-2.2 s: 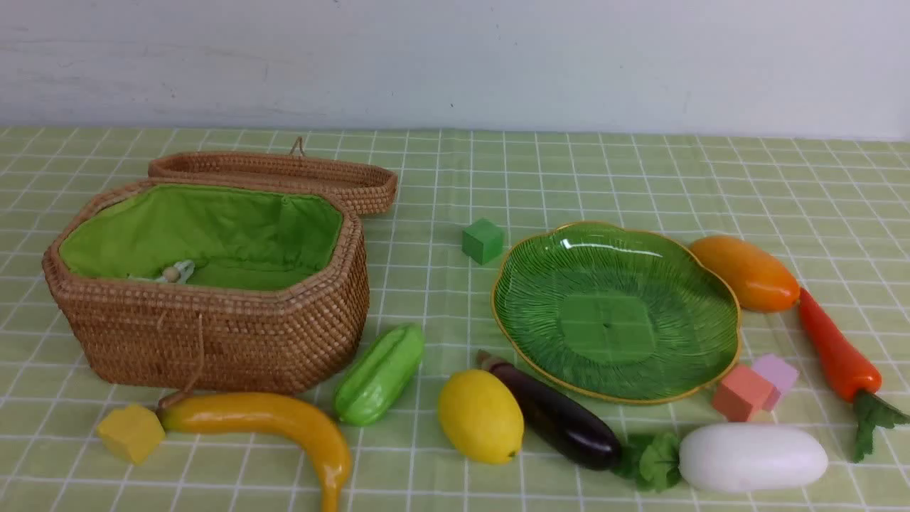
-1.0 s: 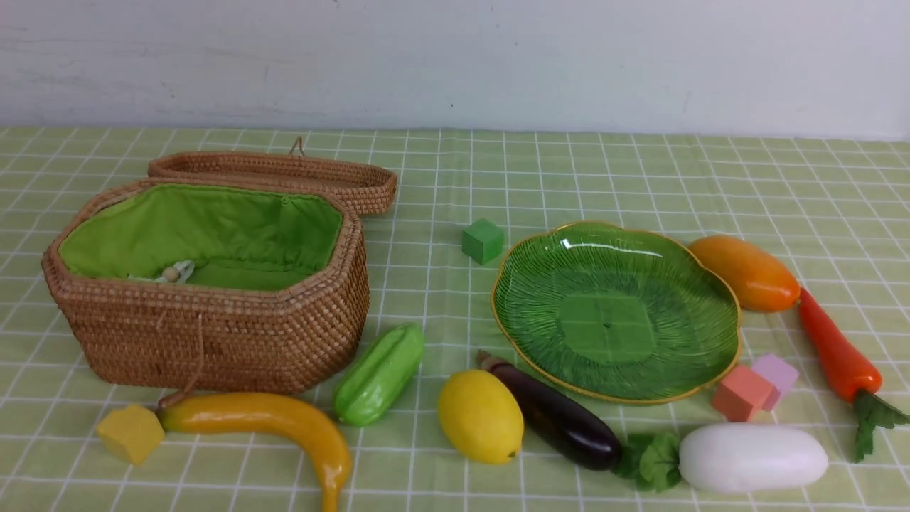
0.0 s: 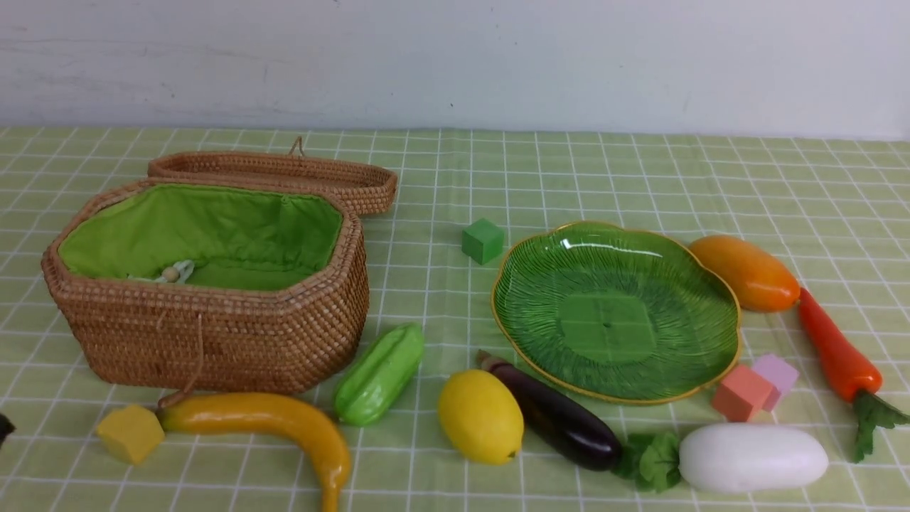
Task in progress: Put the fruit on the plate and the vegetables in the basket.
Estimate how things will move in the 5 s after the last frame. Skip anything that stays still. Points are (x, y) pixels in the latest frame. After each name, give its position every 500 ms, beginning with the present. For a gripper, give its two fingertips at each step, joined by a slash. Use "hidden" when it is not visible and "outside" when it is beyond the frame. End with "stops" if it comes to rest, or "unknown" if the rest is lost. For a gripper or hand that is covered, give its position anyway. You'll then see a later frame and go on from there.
yellow banana: (279, 427) (279, 427) (279, 427) (279, 427) (279, 427) (282, 428) (282, 432) (363, 310) (490, 192) (677, 214) (685, 259)
robot's left gripper: outside (162, 454)/(162, 454) (236, 492)/(236, 492) (298, 497)/(327, 501) (297, 470)/(371, 474) (326, 479)/(364, 483) (296, 503)/(324, 504) (278, 472)/(310, 473) (499, 291)/(524, 307) (660, 289)/(679, 304) (653, 294)/(681, 319)

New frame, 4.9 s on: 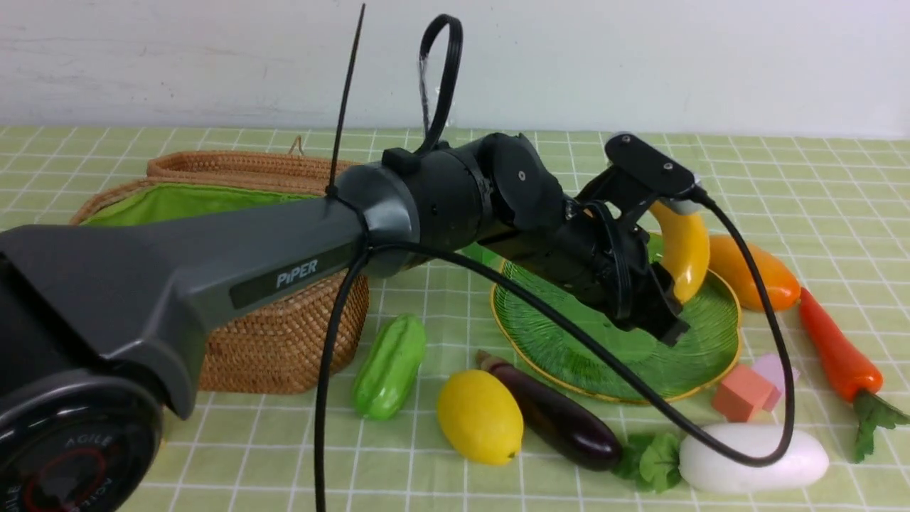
yellow banana: (680, 238) (705, 347) (628, 329) (620, 314) stops
green gourd: (390, 367) (390, 367) (390, 367) (390, 367) (390, 367) (390, 367) (394, 361) (417, 334) (371, 236) (243, 168) (213, 210)
robot's left gripper: (659, 300)/(678, 316) (634, 294)/(687, 336) (563, 257)/(563, 257) (423, 355)/(423, 355) (398, 348)/(436, 369) (376, 354)/(424, 384) (382, 354)/(421, 378) (403, 332)/(446, 356) (366, 199)/(416, 230) (197, 145)/(245, 176) (194, 183)/(236, 211)
robot's right gripper: outside outside outside outside outside outside outside outside outside (858, 260)/(864, 241) (884, 289)/(894, 271)

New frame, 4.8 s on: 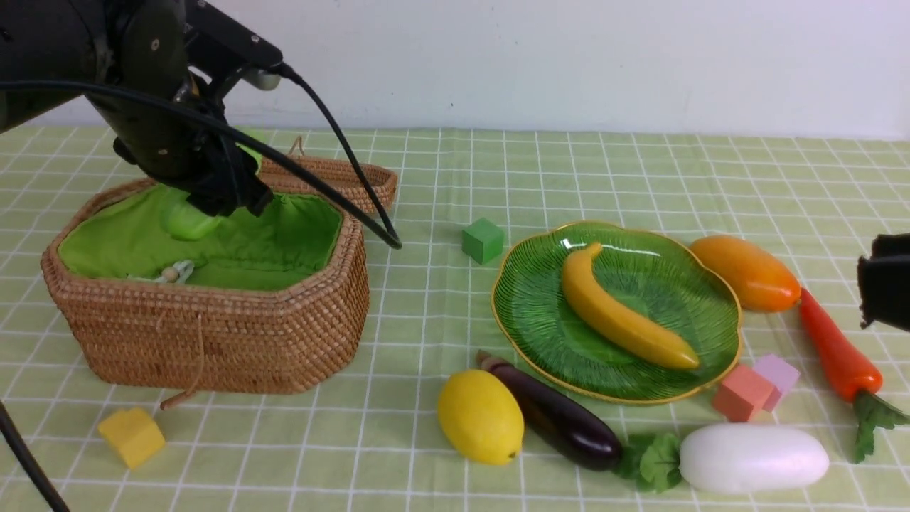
green gourd: (210, 186) (216, 246) (220, 284) (220, 284) hidden hidden hidden hidden hidden hidden (220, 284)
yellow lemon: (481, 417) (481, 417) (481, 417) (481, 417) (480, 416) (470, 411) (431, 404) (453, 433) (486, 435) (485, 447) (465, 450)
robot's left gripper: (191, 178)/(234, 206) (180, 171)/(233, 210) (281, 214)/(294, 217) (462, 411)/(495, 423) (452, 401)/(530, 414) (442, 392)/(511, 406) (386, 418)/(451, 447) (391, 366)/(458, 401) (437, 359)/(500, 400) (466, 395)/(526, 431) (440, 371)/(505, 411)
robot's right gripper: (865, 280)/(874, 261) outside outside outside outside outside outside outside outside outside outside

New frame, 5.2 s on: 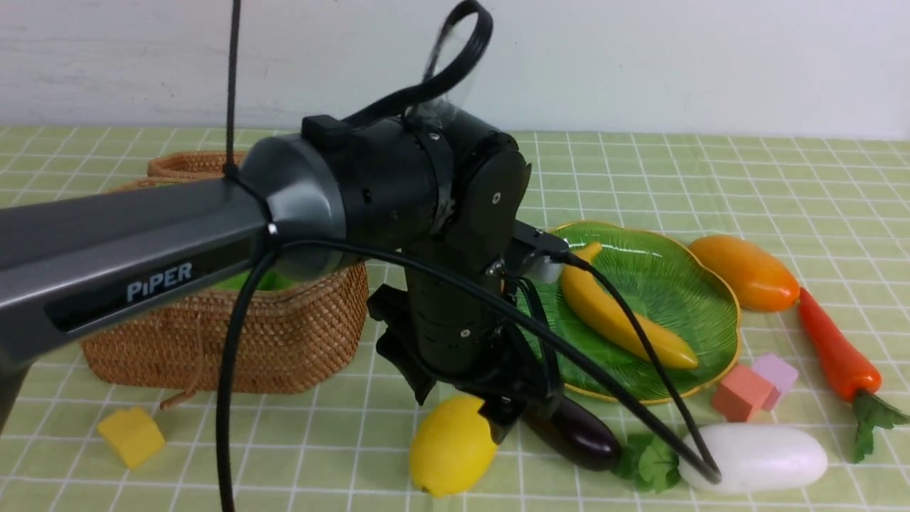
yellow lemon: (454, 445) (463, 449) (464, 447) (479, 390) (515, 355) (569, 344) (570, 326) (560, 313) stops
robot's left gripper: (433, 390)/(500, 429) (424, 398)/(485, 440) (443, 426)/(501, 468) (431, 422)/(490, 463) (568, 249)/(632, 279) (573, 287)/(635, 326) (572, 243)/(630, 278) (533, 153)/(533, 153) (394, 233)/(394, 233) (189, 442)/(189, 442) (103, 383)/(103, 383)
robot's right gripper: outside outside outside outside outside outside outside outside outside (776, 366)/(791, 362) (603, 395)/(619, 382)

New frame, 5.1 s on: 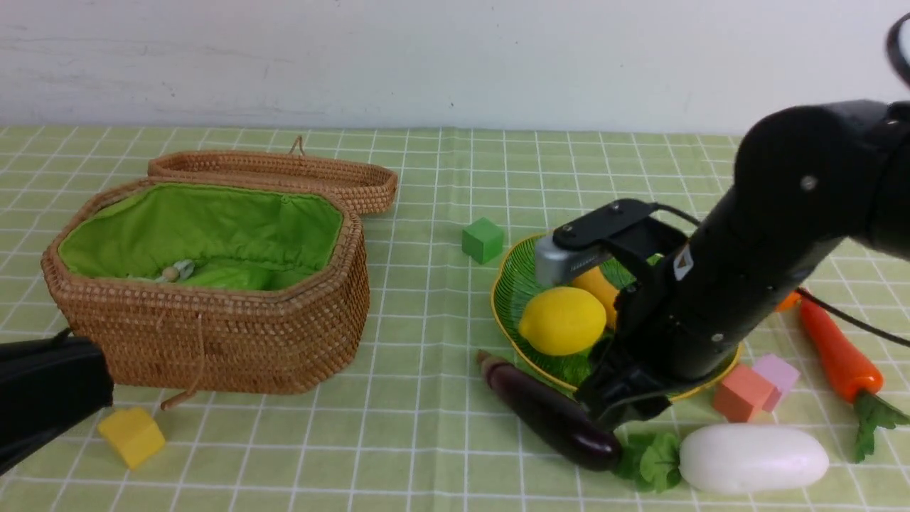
purple eggplant: (553, 414) (553, 414) (549, 416) (544, 418) (530, 365) (514, 299) (441, 204) (244, 134) (222, 209) (243, 251) (243, 250)
robot's left gripper: (102, 370)/(102, 370) (99, 349)/(99, 349) (99, 350)/(99, 350) (104, 383)/(104, 383) (104, 385)/(105, 386) (103, 385)/(105, 388) (64, 356)/(67, 358) outside outside outside (104, 415)/(109, 420)
robot's right gripper: (592, 419)/(617, 398) (551, 439)/(592, 406) (552, 451)/(592, 417) (544, 460)/(584, 428) (536, 466)/(570, 441) (533, 457)/(567, 435) (440, 253)/(482, 234) (187, 174)/(233, 148) (210, 211)/(270, 161) (372, 120)/(394, 103) (598, 227)/(599, 226)

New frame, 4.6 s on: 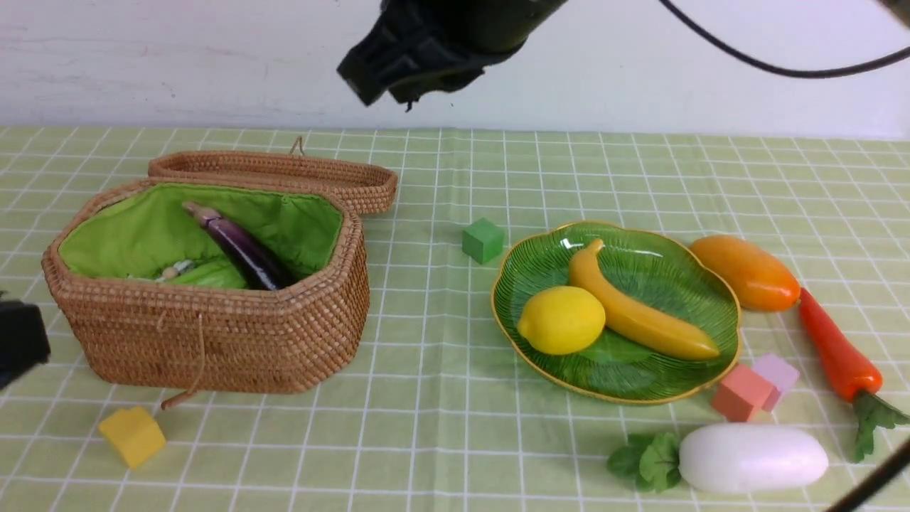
white radish with green leaves: (729, 458) (729, 458) (729, 458) (729, 458) (727, 462) (725, 465) (732, 470) (735, 453) (589, 359) (347, 225) (161, 128)
robot's left gripper: (29, 325)/(34, 327) (105, 415)/(110, 420) (108, 419)/(113, 425) (112, 444)/(118, 451) (128, 480)/(133, 490) (129, 481)/(134, 493) (128, 481)/(135, 495) (127, 478)/(135, 494) (91, 413)/(102, 427) outside outside
robot's right gripper: (398, 80)/(402, 77) (647, 308)/(648, 307) (778, 482)/(791, 416) (754, 496)/(756, 426) (733, 504)/(735, 437) (729, 506)/(731, 444) outside/(736, 452) outside/(757, 456) (589, 408)/(623, 354) (274, 202)/(330, 160) (144, 173)/(197, 128)

